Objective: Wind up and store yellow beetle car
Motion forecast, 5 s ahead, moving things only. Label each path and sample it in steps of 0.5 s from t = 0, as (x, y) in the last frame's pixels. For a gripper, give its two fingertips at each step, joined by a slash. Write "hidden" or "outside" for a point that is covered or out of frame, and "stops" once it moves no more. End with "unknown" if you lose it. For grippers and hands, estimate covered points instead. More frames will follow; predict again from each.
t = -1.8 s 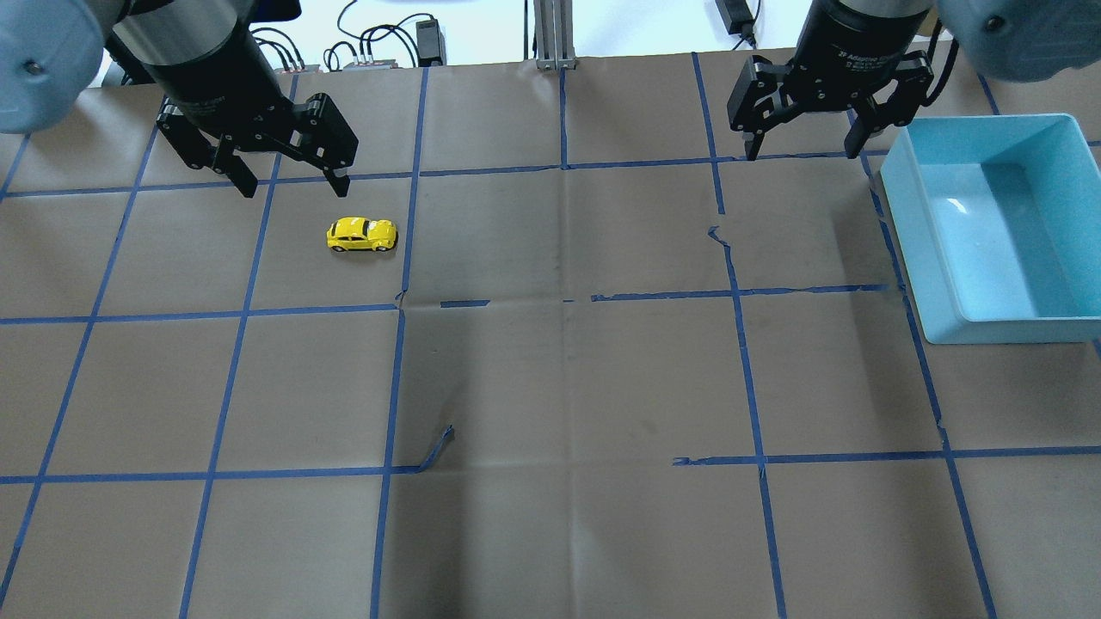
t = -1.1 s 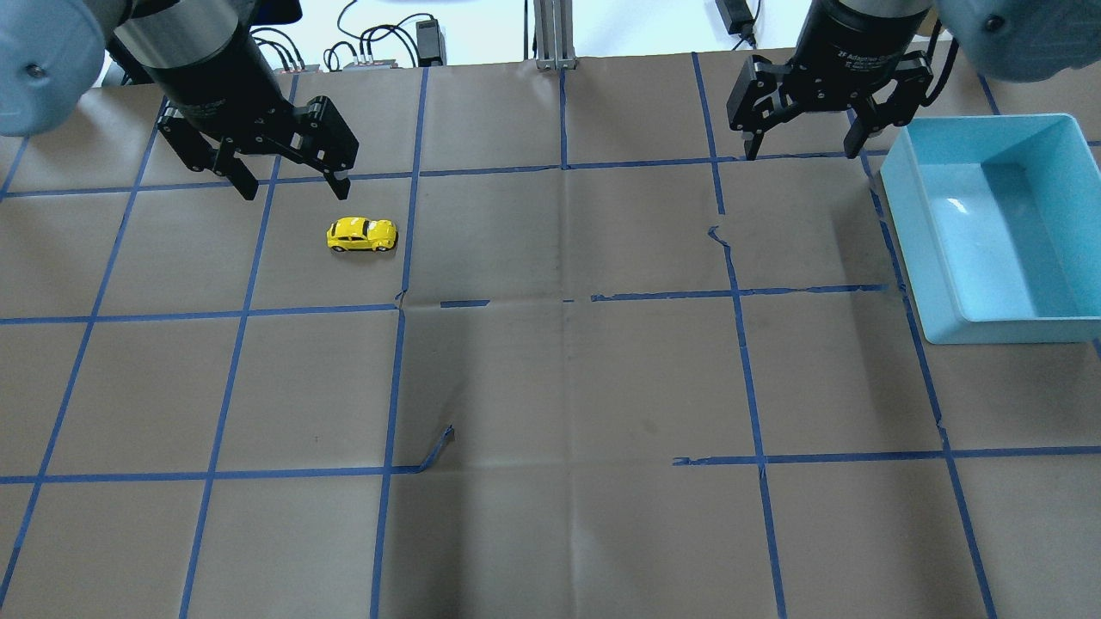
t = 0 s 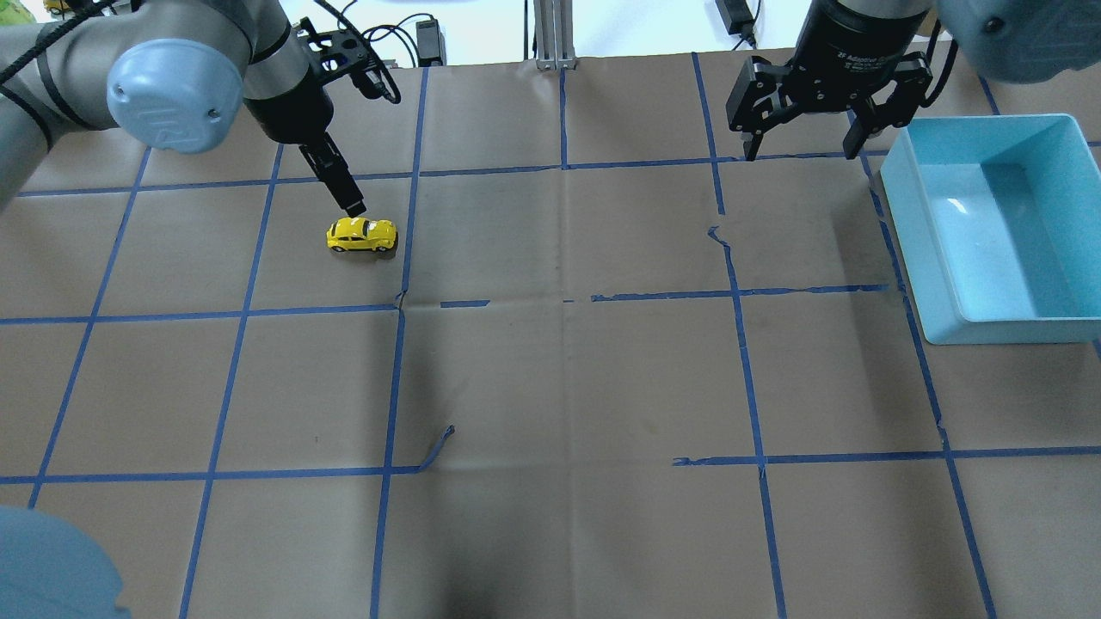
yellow beetle toy car: (361, 234) (361, 234) (361, 234) (361, 234) (361, 234) (362, 233) (368, 229) (373, 225) (383, 231) stops
robot's left gripper: (328, 168)/(360, 211) (337, 163)/(341, 213) (336, 182)/(325, 230) (346, 190)/(335, 236) (353, 201)/(345, 245) (354, 208)/(347, 245) (355, 219)/(351, 239) (368, 210)/(364, 231) (376, 215)/(372, 235) stops

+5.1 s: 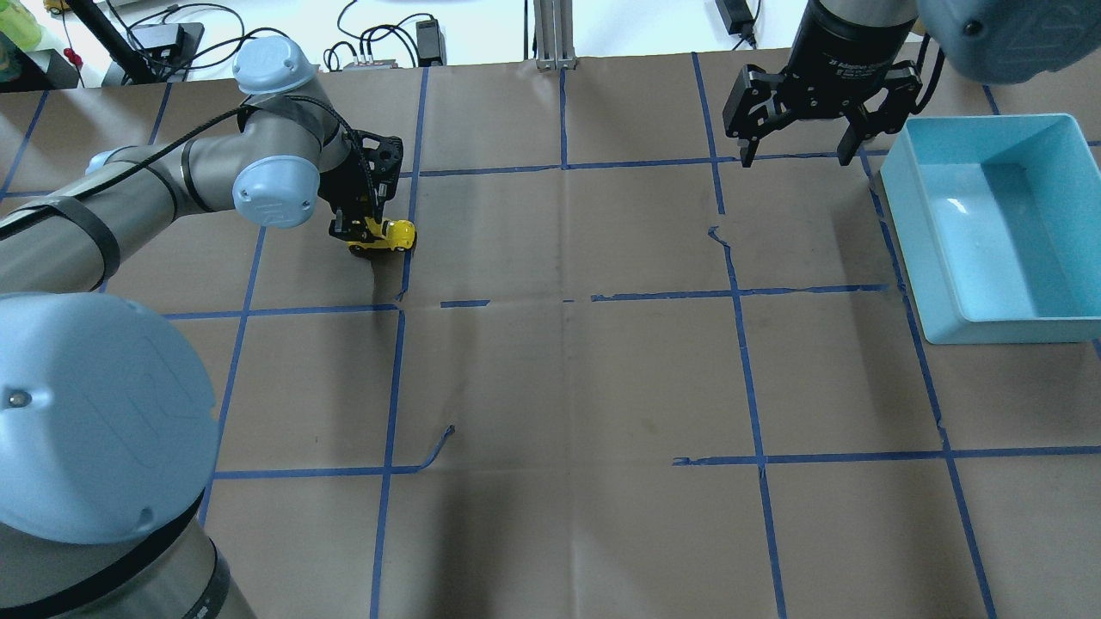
yellow beetle toy car: (380, 236) (377, 235) (374, 234) (372, 234) (362, 234) (353, 234) (347, 234) (342, 234) (338, 234) stops
robot's left gripper: (373, 220)/(369, 240) (370, 220)/(366, 240) (365, 220)/(361, 240) (364, 219)/(360, 240) (350, 219)/(347, 239) (345, 219)/(342, 239) (338, 220)/(335, 240) (334, 219)/(331, 239) (327, 220)/(323, 240) (317, 219)/(313, 239) (316, 219)/(312, 239)

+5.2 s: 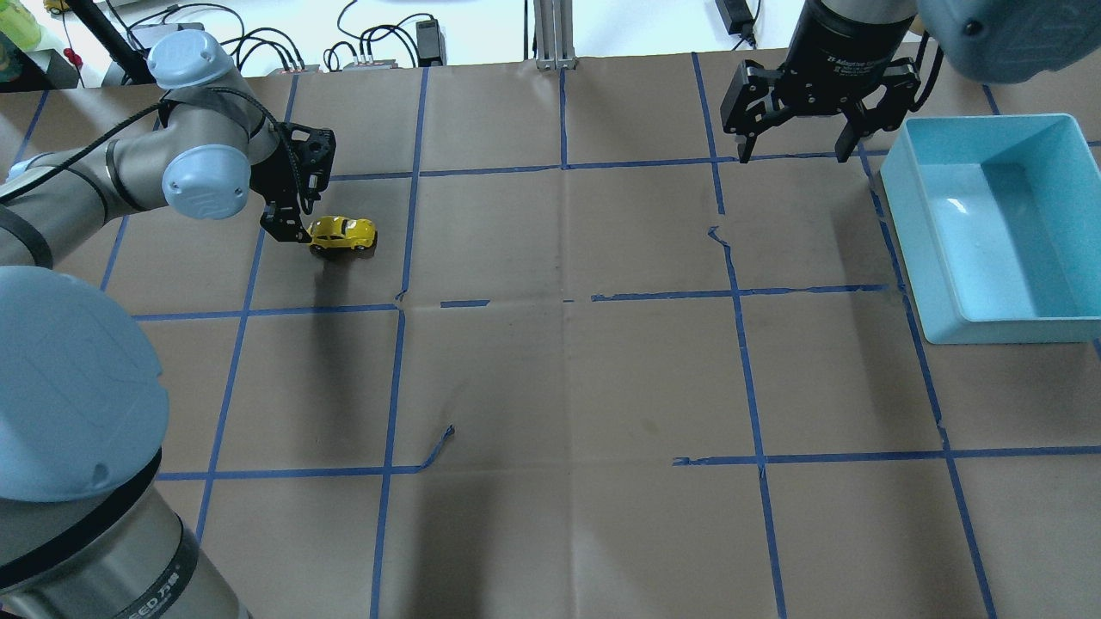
yellow beetle toy car: (342, 234) (482, 234) (612, 233) (734, 231) (795, 229) (838, 227) stops
robot's left gripper: (315, 207)/(308, 240) (313, 175)/(310, 224) (302, 157)/(332, 201) (271, 142)/(335, 170) (252, 149)/(333, 154) stops
robot's right gripper: (747, 157)/(836, 156) (747, 156)/(836, 156) (747, 157)/(836, 154) (747, 160)/(835, 153) (750, 166)/(834, 150) (764, 181)/(828, 140) (802, 188)/(829, 130) (869, 188)/(872, 131) (864, 188)/(855, 136) (855, 201)/(842, 153) (854, 229)/(840, 180)

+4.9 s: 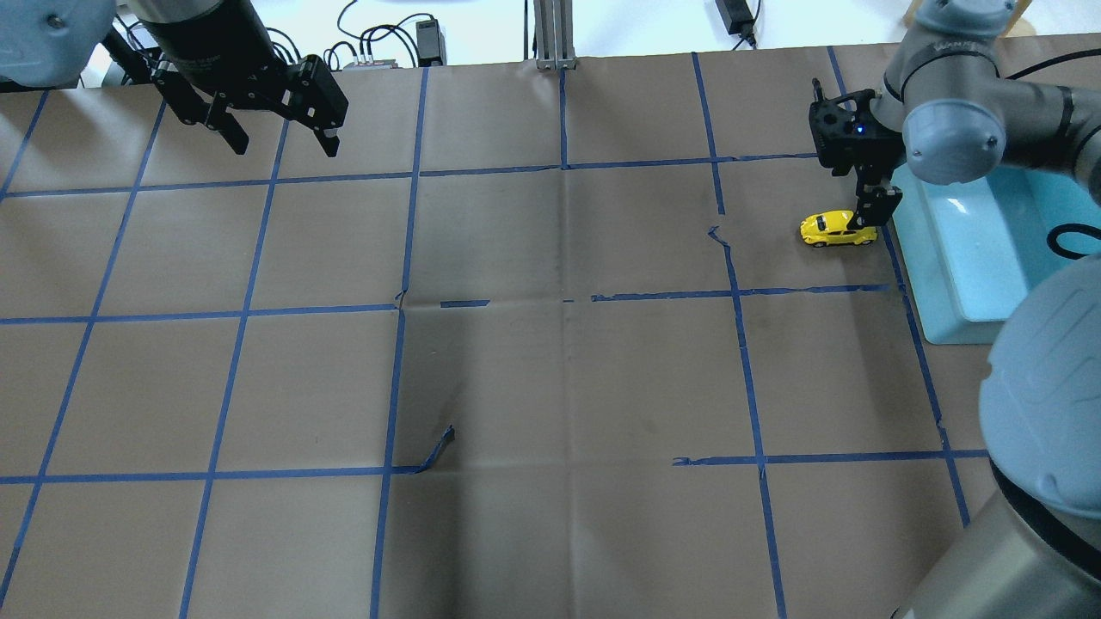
yellow beetle toy car: (838, 227) (838, 227) (838, 227) (839, 226) (841, 187) (895, 154) (1000, 130) (1034, 158) (996, 226) (975, 254) (975, 254)
robot's left gripper: (249, 149)/(332, 150) (249, 148)/(332, 149) (248, 147)/(330, 148) (247, 148)/(330, 149) (250, 151)/(332, 152) (244, 161)/(327, 163) (236, 196)/(320, 202) stops
robot's right gripper: (855, 222)/(842, 173) (847, 252)/(832, 203) (853, 249)/(841, 206) (851, 233)/(844, 209) (847, 195)/(845, 169) (870, 142)/(882, 118) (987, 123)/(1015, 110) (1018, 174)/(1051, 173) (977, 231)/(1008, 232) (973, 249)/(1009, 249) (994, 220)/(1063, 220)

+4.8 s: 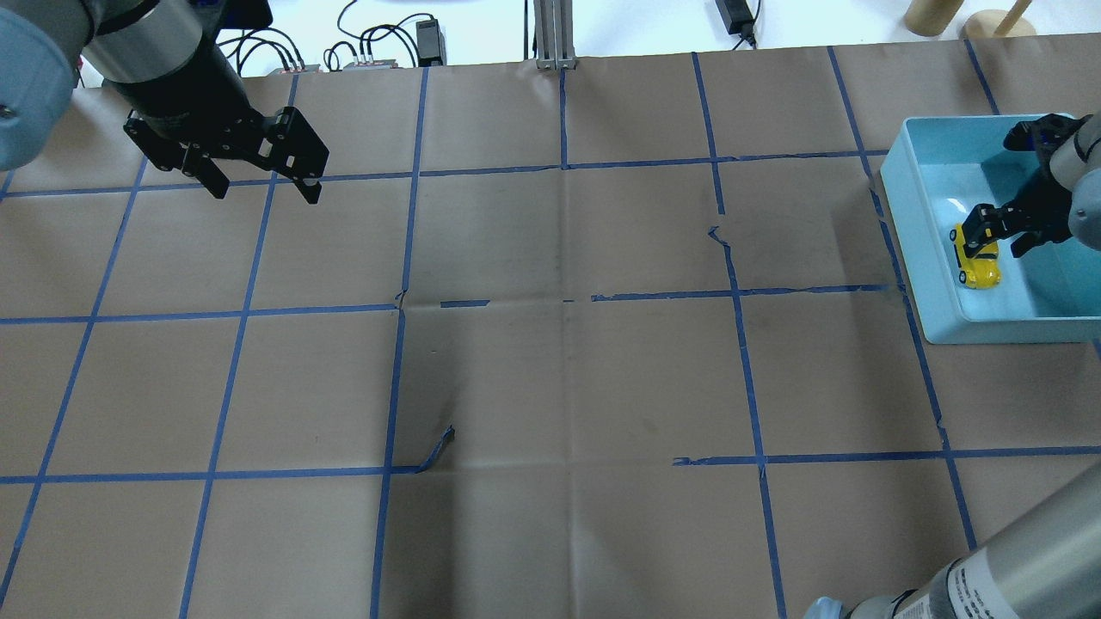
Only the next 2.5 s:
robot's right gripper: (978, 240)/(1037, 240) (1012, 195)/(1085, 194) (966, 144)/(1052, 146) (836, 124)/(926, 129) (797, 130)/(887, 136) (783, 128)/(871, 135)

